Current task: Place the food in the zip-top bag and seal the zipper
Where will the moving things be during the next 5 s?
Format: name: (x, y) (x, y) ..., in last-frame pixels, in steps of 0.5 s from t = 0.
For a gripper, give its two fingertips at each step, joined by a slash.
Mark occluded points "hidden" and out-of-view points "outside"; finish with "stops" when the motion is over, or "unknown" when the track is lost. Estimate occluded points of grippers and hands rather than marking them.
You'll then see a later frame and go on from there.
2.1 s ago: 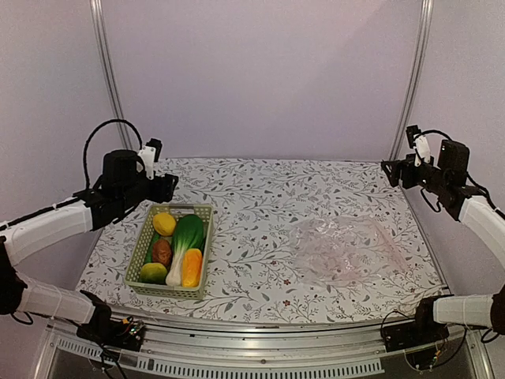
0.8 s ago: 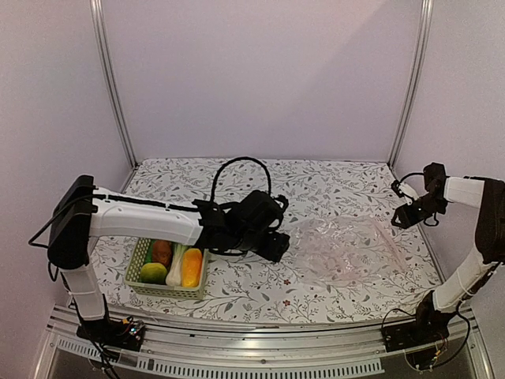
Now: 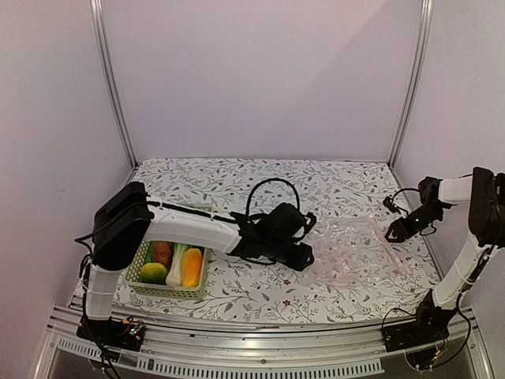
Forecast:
clear zip-top bag: (347, 252) (347, 249) (346, 246) (343, 247) (342, 247) (343, 247) (354, 212) (359, 189) (346, 221) (346, 221) (344, 212)
robot's left gripper: (304, 258)/(313, 262) (300, 267)/(304, 269) (297, 263)/(302, 264) (292, 245)/(305, 251) (290, 251)/(305, 257) (290, 255)/(305, 261) (286, 249)/(301, 256) (267, 233)/(284, 240) (247, 230)/(265, 235) (243, 231)/(262, 235) (235, 227)/(254, 231)
robot's right gripper: (386, 239)/(393, 235) (374, 241)/(381, 237) (374, 229)/(374, 229) (386, 197)/(392, 195) (378, 228)/(388, 227) (373, 233)/(375, 234) (388, 202)/(388, 202) (366, 184)/(366, 184) (343, 239)/(346, 227) (349, 255)/(354, 240) (351, 242)/(351, 242)

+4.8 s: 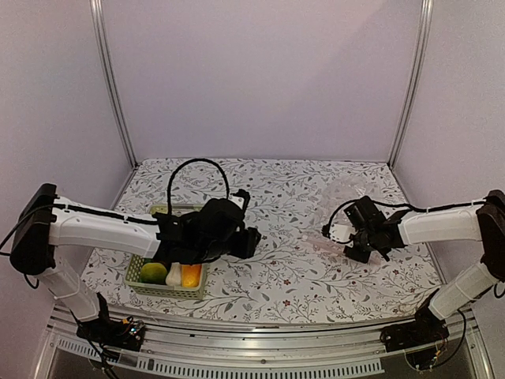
clear zip-top bag: (346, 221) (342, 201) (340, 198) (338, 198) (340, 198) (341, 198) (341, 198) (340, 199) (331, 198) (323, 202) (324, 205)
yellow lemon: hidden hidden hidden (164, 223) (164, 223) (165, 225) hidden hidden (242, 189) (302, 207) (313, 217)
robot's left gripper: (241, 232)/(260, 237) (213, 223)/(233, 227) (161, 226)/(191, 225) (148, 244)/(172, 241) (155, 224)/(179, 218) (159, 228)/(181, 218) (157, 231)/(175, 222) (161, 210)/(174, 203) (221, 197)/(235, 195) (299, 214)/(310, 216) (305, 226)/(314, 227)
robot's right gripper: (349, 250)/(353, 239) (350, 222)/(350, 222) (345, 211)/(345, 211) (342, 215)/(342, 215) (344, 215)/(344, 215) (345, 211)/(345, 211) (346, 212)/(346, 212) (345, 214)/(346, 214) (333, 209)/(333, 209) (320, 213)/(320, 213) (323, 213)/(323, 213)

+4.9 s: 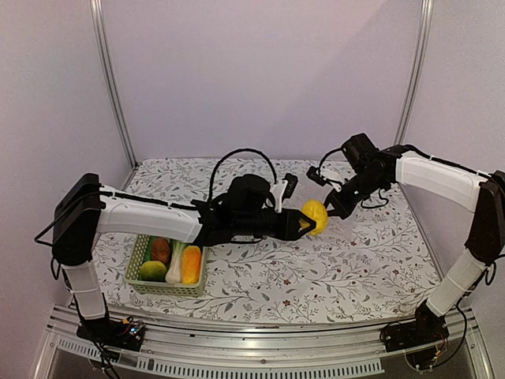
clear zip-top bag: (324, 205) (327, 208) (332, 213) (345, 190) (368, 171) (367, 177) (356, 190) (352, 194) (351, 196) (344, 201) (337, 204)
yellow lemon: (313, 217) (308, 216) (318, 221) (349, 207) (368, 196) (368, 196) (365, 199) (365, 200) (363, 202) (355, 207) (341, 213)
orange-yellow oblong fruit: (190, 265) (190, 265) (190, 265) (190, 265) (190, 265) (190, 265) (190, 265) (190, 265) (189, 235) (226, 201) (291, 182)
robot's left gripper: (305, 225)/(315, 226) (299, 223)/(308, 222) (292, 223)/(308, 220) (293, 187)/(326, 196) (210, 192)/(244, 194) (176, 235)/(201, 234) (178, 255)/(199, 254) (183, 260)/(201, 259) (178, 227)/(195, 227) (219, 168)/(235, 172) (313, 147)/(329, 156)
robot's right gripper: (322, 214)/(322, 214) (326, 216)/(326, 216) (325, 218)/(325, 218) (346, 179)/(346, 179) (389, 157)/(389, 157) (376, 169)/(376, 169) (365, 189)/(365, 189) (363, 192)/(363, 192) (362, 193)/(362, 193) (351, 193)/(351, 193) (345, 189)/(345, 189)

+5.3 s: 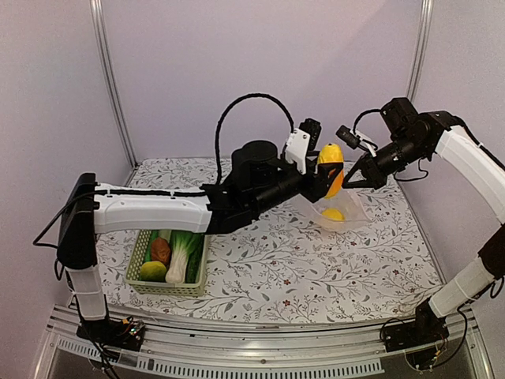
clear zip-top bag: (333, 206) (334, 191) (348, 156) (341, 176) (330, 191) (329, 194) (328, 195) stops
yellow lemon: (332, 217) (337, 213) (346, 200) (349, 191) (341, 194) (340, 196) (339, 197) (339, 197) (339, 197) (338, 198) (337, 201)
orange-yellow oblong fruit: (331, 170) (326, 213) (337, 191) (340, 190) (335, 197) (333, 200) (333, 201) (332, 201) (332, 201) (332, 203) (331, 206)
green-yellow mango: (153, 272) (153, 272) (153, 272) (153, 272) (153, 272) (153, 272) (154, 272) (154, 272) (156, 265) (196, 231) (287, 189)
robot's left gripper: (325, 156)/(341, 165) (316, 145)/(345, 160) (259, 179)/(289, 185) (172, 234)/(199, 231) (147, 252)/(172, 248) (138, 260)/(165, 255) (144, 266)/(170, 264) (140, 271)/(167, 268) (145, 272)/(166, 270) (163, 228)/(185, 226) (278, 180)/(298, 187)
robot's right gripper: (342, 185)/(342, 185) (342, 178)/(342, 178) (373, 130)/(373, 130) (352, 174)/(352, 174) (339, 180)/(339, 180) (340, 184)/(340, 184) (339, 185)/(339, 185) stops

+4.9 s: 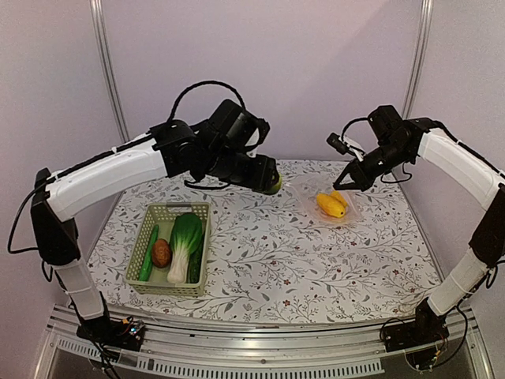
clear zip-top bag: (325, 197) (324, 201) (325, 202) (326, 199) (331, 180) (378, 159) (367, 192) (357, 201) (356, 203) stops
yellow lemon: (337, 201) (336, 203) hidden (340, 210) (339, 210) (375, 200) (400, 205) (389, 208) (386, 210) stops
orange-yellow oblong fruit: (331, 205) (331, 209) hidden (327, 217) (325, 211) (363, 188) (382, 200) (371, 206) (367, 208) stops
green-yellow mango: (269, 182) (333, 206) hidden hidden (314, 194) (357, 178) (377, 190) (371, 200) hidden hidden hidden
brown potato: (161, 253) (161, 253) (161, 253) (161, 253) (161, 253) (161, 253) (161, 253) (161, 252) (161, 251) (161, 251) (164, 241)
robot's left gripper: (256, 177)/(277, 180) (322, 193)/(340, 203) (302, 176)/(328, 188) (309, 174)/(337, 191) (243, 168)/(272, 174) (162, 220)/(187, 217) (157, 241)/(179, 238) (157, 249)/(178, 248) (156, 247)/(176, 247) (153, 240)/(172, 238) (156, 247)/(169, 247)
robot's right gripper: (335, 187)/(335, 187) (335, 183)/(335, 183) (334, 180)/(334, 180) (334, 180)/(334, 180) (348, 161)/(348, 161) (402, 130)/(402, 130) (357, 180)/(357, 180) (349, 191)/(349, 191) (349, 195)/(349, 195) stops

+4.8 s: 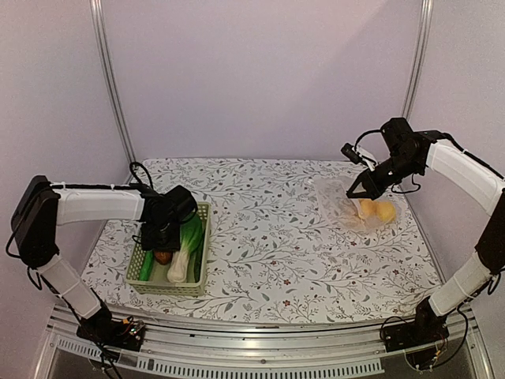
clear zip-top bag: (355, 203) (350, 203) (341, 207) (335, 213) (334, 214) (333, 209) (340, 193) (354, 169) (346, 175) (333, 193) (332, 197)
yellow lemon: (385, 211) (381, 213) (375, 218) (362, 226) (356, 230) (355, 232) (354, 232) (365, 210) (365, 202) (359, 209) (358, 208)
orange-yellow oblong fruit: (367, 208) (363, 209) (356, 213) (342, 220) (336, 223) (335, 222) (335, 220) (347, 196) (346, 191) (337, 203) (336, 205)
green-yellow mango: hidden hidden (352, 205) (335, 208) (327, 209) (323, 209) (325, 207) (342, 185) (340, 182) (329, 193) (328, 193)
brown potato: (163, 250) (166, 228) (210, 199) (295, 184) (317, 187) (331, 214) (346, 223) (361, 200) (358, 198) (348, 208) (346, 208)
robot's left gripper: (154, 247)/(172, 247) (155, 241)/(168, 241) (186, 198)/(199, 197) (295, 179)/(309, 184) (307, 174)/(331, 185) (300, 179)/(325, 190) (276, 162)/(304, 173) (192, 200)/(218, 201) (164, 224)/(187, 221) (172, 231)/(193, 229) (181, 232)/(195, 231)
robot's right gripper: (348, 195)/(348, 195) (347, 197)/(347, 197) (336, 197)/(336, 197) (325, 191)/(325, 191) (328, 190)/(328, 190) (327, 183)/(327, 183) (339, 169)/(339, 169) (376, 133)/(376, 133) (349, 153)/(349, 153) (338, 173)/(338, 173) (337, 178)/(337, 178)

